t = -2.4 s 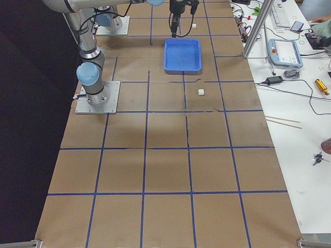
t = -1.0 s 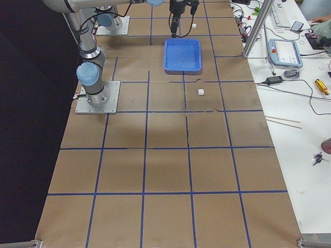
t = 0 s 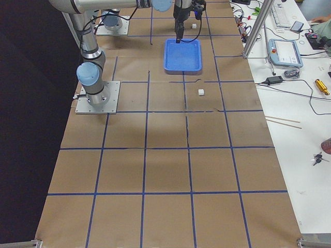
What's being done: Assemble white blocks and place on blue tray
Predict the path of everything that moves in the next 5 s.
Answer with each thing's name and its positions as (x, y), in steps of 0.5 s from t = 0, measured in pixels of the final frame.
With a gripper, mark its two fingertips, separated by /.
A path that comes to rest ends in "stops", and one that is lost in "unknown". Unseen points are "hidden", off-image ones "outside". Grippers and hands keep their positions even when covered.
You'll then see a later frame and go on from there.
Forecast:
small white block: (194, 26) hidden hidden hidden hidden (192, 32) (185, 46) (182, 50) (179, 53) stops
robot's left gripper: (199, 17)/(189, 17) (197, 25)/(187, 24) (196, 27)/(187, 26) (195, 26)/(191, 26) (196, 23)/(192, 23) (193, 34)/(189, 34) (186, 47)/(182, 47) (182, 52)/(178, 52) (181, 54)/(176, 53) stops
robot's right gripper: (177, 33)/(178, 43) (180, 46)/(189, 57) (185, 57)/(201, 62) (191, 66)/(207, 66) (193, 77)/(208, 75) (195, 85)/(208, 84) (197, 88)/(210, 87) (194, 91)/(207, 90) (193, 91)/(205, 91) (195, 92)/(203, 92) (197, 92)/(202, 92)

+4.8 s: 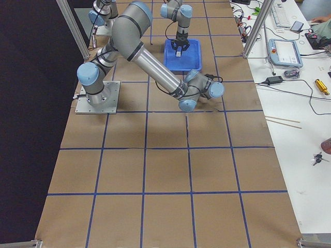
robot's left gripper: (180, 55)/(176, 54) (183, 53)/(173, 52) (186, 40)/(175, 40) (180, 19)/(168, 19) (176, 3)/(165, 4) outside/(168, 1) outside outside stops
robot's right gripper: (195, 92)/(203, 92) (198, 92)/(203, 91) (201, 85)/(207, 85) (194, 71)/(199, 70) (183, 61)/(188, 61) (179, 55)/(184, 55) (178, 53)/(182, 53) (177, 57)/(181, 57) (176, 58)/(181, 58) stops

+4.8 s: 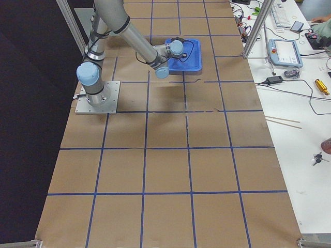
robot's right gripper: (173, 58)/(178, 58) (174, 57)/(178, 57) (175, 57)/(179, 57) (174, 57)/(179, 58) (174, 57)/(179, 58) (174, 57)/(179, 58) (175, 57)/(179, 58) (175, 57)/(180, 57) (173, 56)/(183, 57) (176, 55)/(187, 56) (183, 52)/(194, 57)

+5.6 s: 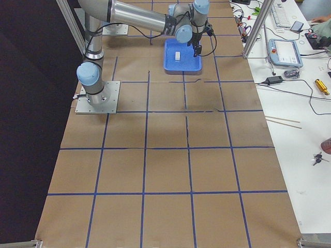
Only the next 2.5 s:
robot's right gripper: (188, 46)/(194, 56) (186, 38)/(187, 48) (183, 33)/(183, 43) (181, 31)/(181, 41) (178, 32)/(178, 42) (177, 32)/(177, 42)

